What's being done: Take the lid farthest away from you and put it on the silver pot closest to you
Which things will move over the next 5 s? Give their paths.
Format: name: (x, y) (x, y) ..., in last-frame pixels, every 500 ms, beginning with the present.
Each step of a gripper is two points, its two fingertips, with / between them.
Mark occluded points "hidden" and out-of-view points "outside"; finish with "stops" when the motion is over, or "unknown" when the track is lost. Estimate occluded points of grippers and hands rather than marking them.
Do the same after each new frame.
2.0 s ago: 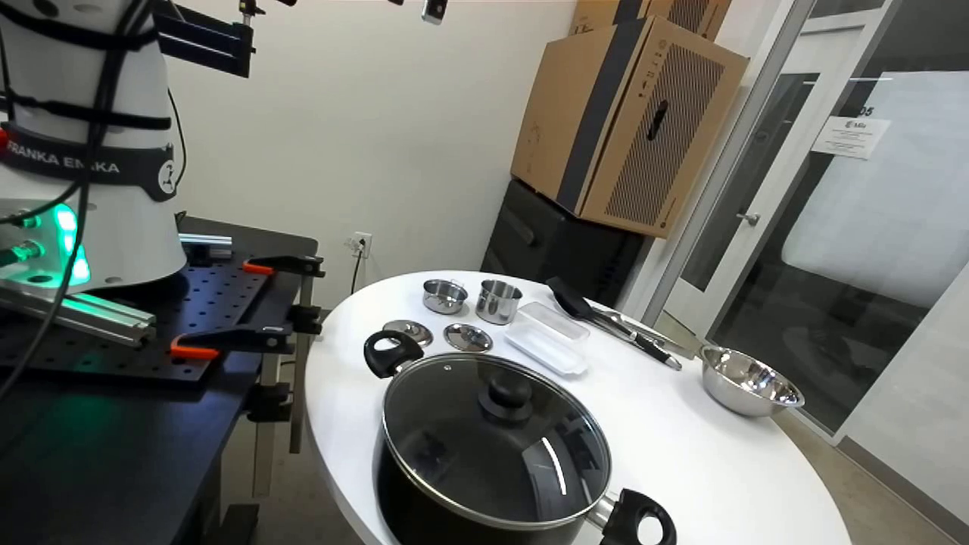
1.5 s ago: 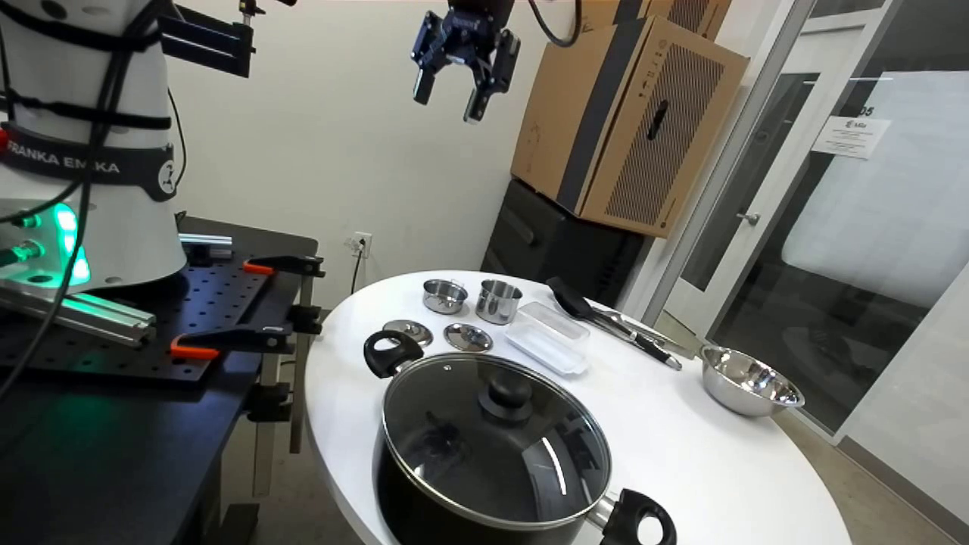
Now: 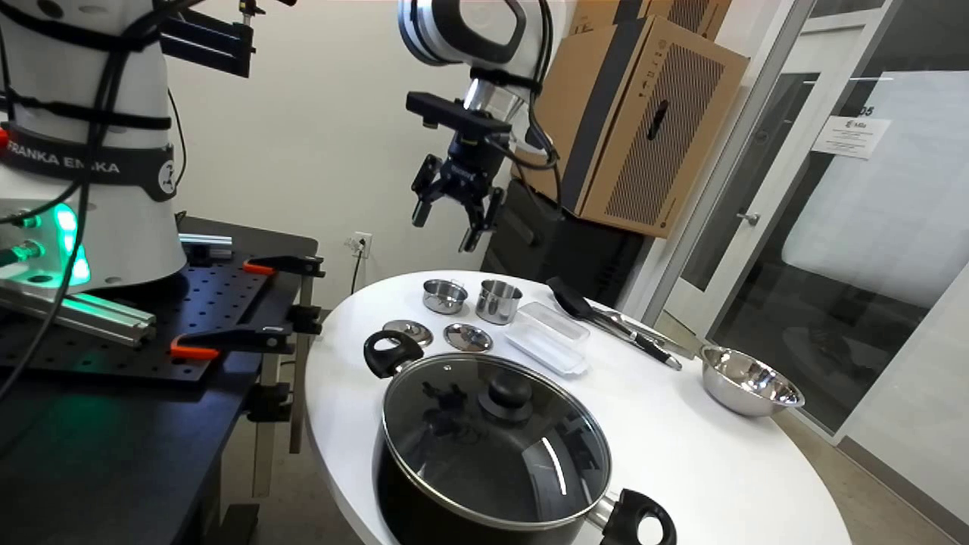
small silver lid: (468, 338) (468, 338) (468, 338) (468, 338) (468, 338) (468, 338) (468, 338) (468, 338) (468, 338) (474, 339) (471, 315)
gripper: (464, 252)/(421, 228) (483, 296)/(439, 272) (484, 291)/(443, 266) (491, 302)/(448, 282) (486, 318)/(445, 301) (494, 333)/(454, 316) (494, 337)/(455, 321) (493, 341)/(457, 326) (481, 342)/(467, 336) (474, 339)/(473, 339) (471, 319)/(471, 318)

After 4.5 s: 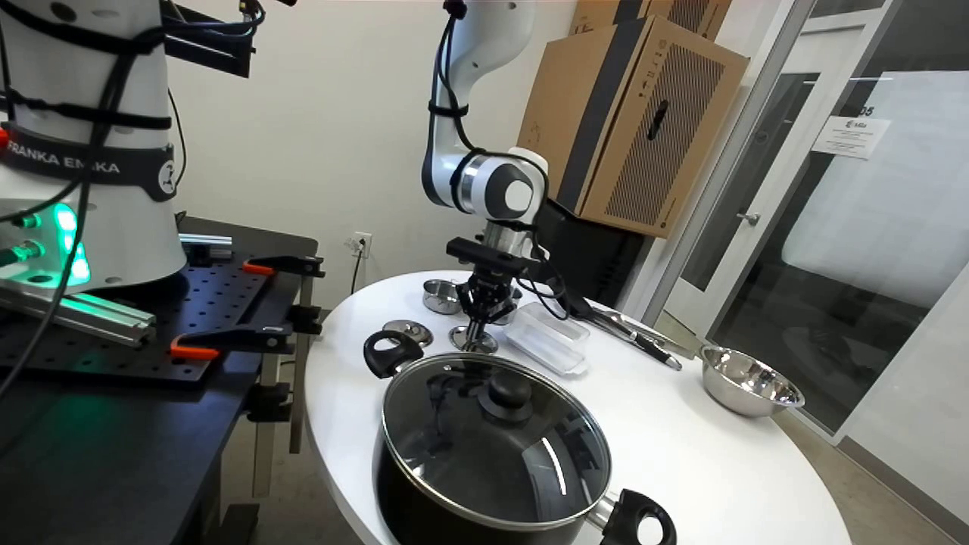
small silver lid: (474, 339) (471, 314) (457, 283) (444, 280) (441, 284) stops
gripper: (474, 339)/(473, 339) (472, 316)/(471, 315) (461, 283)/(460, 283) (445, 278)/(445, 278) (442, 282)/(441, 282) (444, 284)/(443, 284) stops

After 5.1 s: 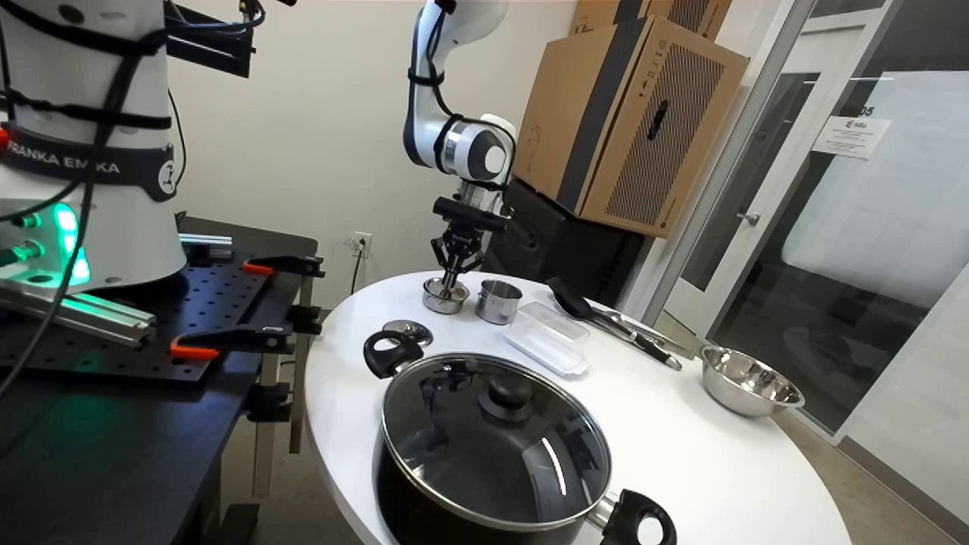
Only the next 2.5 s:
gripper: (449, 288)/(448, 288) (449, 288)/(448, 288) (447, 288)/(446, 288) (449, 291)/(440, 288) (456, 288)/(427, 278) (471, 264)/(431, 253)

